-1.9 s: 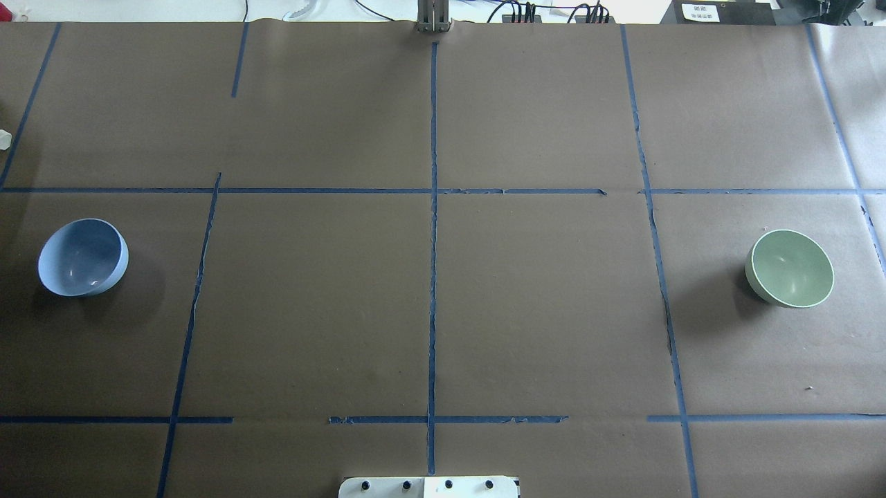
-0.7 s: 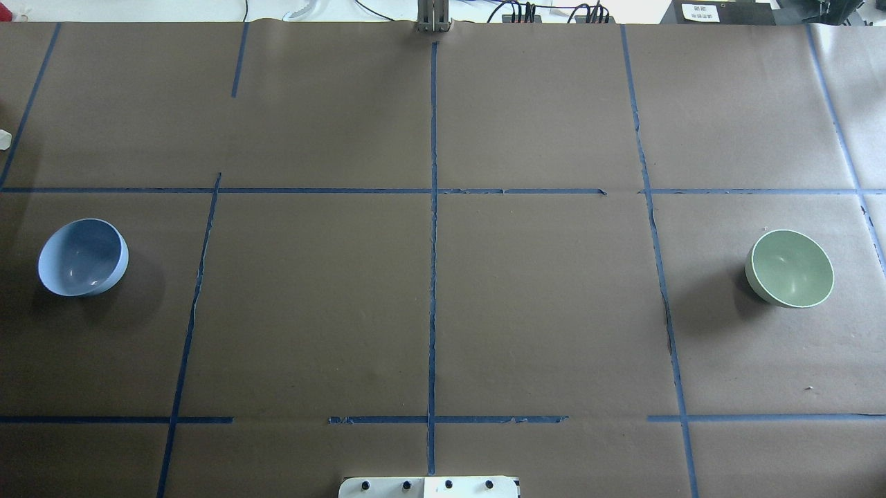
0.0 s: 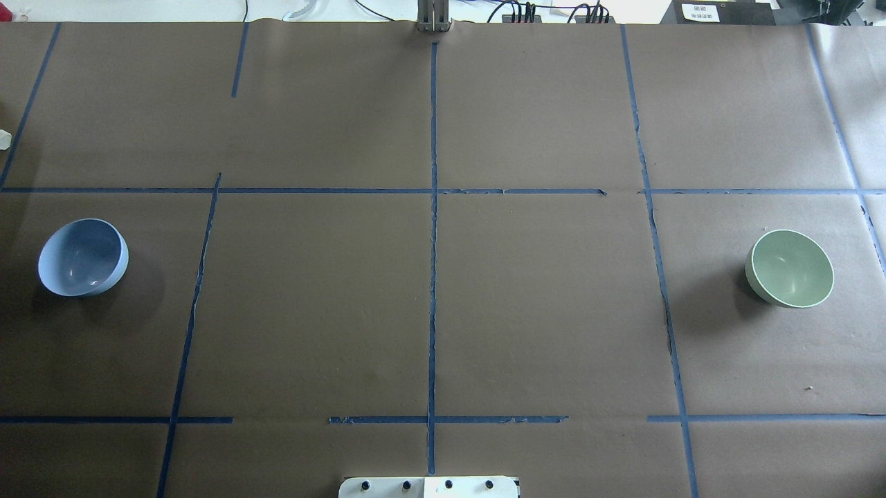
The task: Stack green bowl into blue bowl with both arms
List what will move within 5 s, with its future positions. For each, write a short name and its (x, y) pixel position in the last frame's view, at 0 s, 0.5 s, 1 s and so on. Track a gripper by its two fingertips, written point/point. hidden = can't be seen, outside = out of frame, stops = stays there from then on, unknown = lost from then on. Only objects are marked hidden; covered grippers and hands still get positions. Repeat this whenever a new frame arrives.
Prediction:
blue bowl: (83, 257) (83, 257) (104, 251) (166, 230) (229, 210) (297, 215) (368, 242) (436, 269) (433, 273) stops
robot's left gripper: outside outside/(42, 243) (28, 269)/(68, 261) (59, 269)/(61, 269) (138, 226)/(140, 226) (325, 246)/(327, 245) (395, 282)/(397, 281) (390, 288)/(403, 283) (352, 258)/(402, 235) (275, 232)/(334, 211) (240, 226)/(302, 208)
robot's right gripper: outside outside outside outside outside outside outside outside outside outside (828, 248)/(875, 257)

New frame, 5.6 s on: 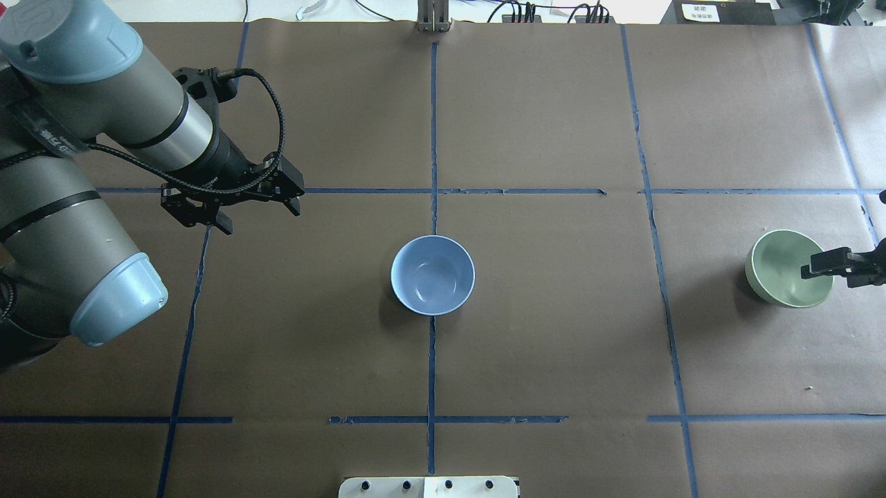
green bowl: (789, 268) (786, 266) (769, 250) (727, 206) (575, 169) (430, 233) (424, 261) (427, 270) stops
robot's left gripper: (235, 227)/(297, 210) (230, 232)/(292, 215) (229, 232)/(290, 216) (216, 233)/(277, 217) (192, 234)/(254, 218) (156, 230)/(218, 215) (97, 218)/(163, 209) (53, 213)/(121, 207) (7, 202)/(76, 200) outside outside
robot's right gripper: (801, 272)/(845, 281) (800, 272)/(821, 277) (789, 255)/(791, 255) (669, 184)/(670, 186) (529, 197)/(531, 198) (460, 250)/(462, 251) (458, 269)/(462, 270) (456, 248)/(478, 258) (488, 207)/(535, 227) (573, 197)/(628, 201) (739, 173)/(790, 168)

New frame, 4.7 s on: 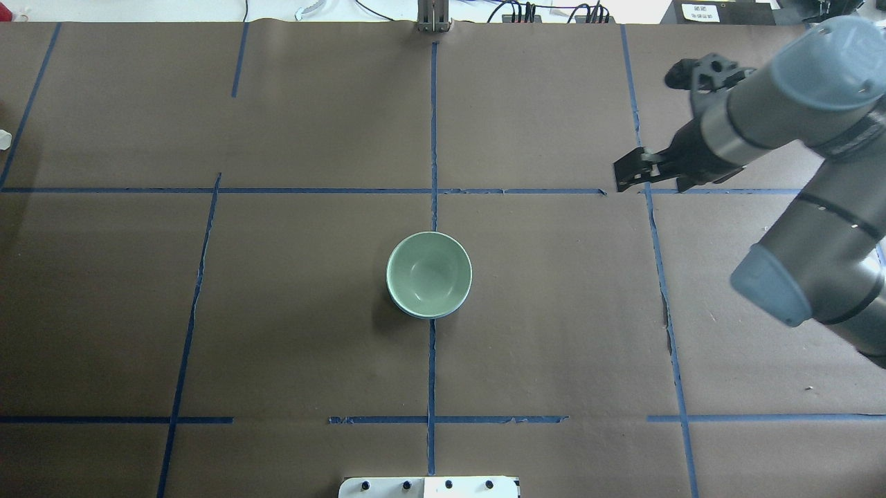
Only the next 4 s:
robot's right gripper: (641, 181)/(695, 181) (810, 181)/(858, 174) outside outside outside outside outside stops

